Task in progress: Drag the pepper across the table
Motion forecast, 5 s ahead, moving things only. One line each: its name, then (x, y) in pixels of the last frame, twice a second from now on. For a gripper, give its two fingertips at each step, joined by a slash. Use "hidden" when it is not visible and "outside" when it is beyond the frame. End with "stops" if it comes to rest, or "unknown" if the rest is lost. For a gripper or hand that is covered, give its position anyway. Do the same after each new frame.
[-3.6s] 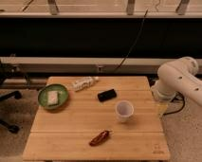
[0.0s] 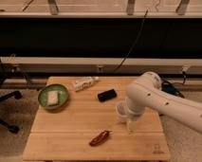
robot's right gripper: (127, 133)/(121, 108) (117, 136)/(109, 110) (114, 136)/(107, 111) (110, 137)/(104, 112) (107, 138)/(101, 113) (106, 139)/(100, 115) (106, 140)/(99, 116) (106, 141)/(99, 118) (107, 141)/(98, 119) stops

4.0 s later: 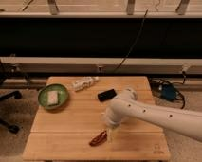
dark red pepper: (100, 138) (100, 138) (100, 138) (100, 138) (100, 138) (99, 136) (99, 130) (101, 128) (103, 126) (106, 125) (109, 125)
translucent plastic cup: hidden hidden hidden hidden hidden hidden hidden hidden (128, 109) (129, 108) (132, 107)
robot's right gripper: (107, 141)/(98, 119) (107, 141)/(98, 120) (107, 141)/(98, 120) (107, 141)/(98, 120) (107, 141)/(98, 120) (104, 135)/(101, 126) (108, 128)/(108, 127) (110, 124)/(109, 123) (111, 122)/(110, 121) (114, 121)/(114, 120) (119, 121)/(118, 120)

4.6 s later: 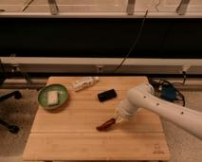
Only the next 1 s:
dark red pepper: (106, 125) (110, 125) (114, 125)
translucent plastic cup: (130, 108) (133, 107) (135, 107)
robot's right gripper: (115, 121)/(114, 119) (119, 121)/(118, 120) (123, 121)/(122, 120)

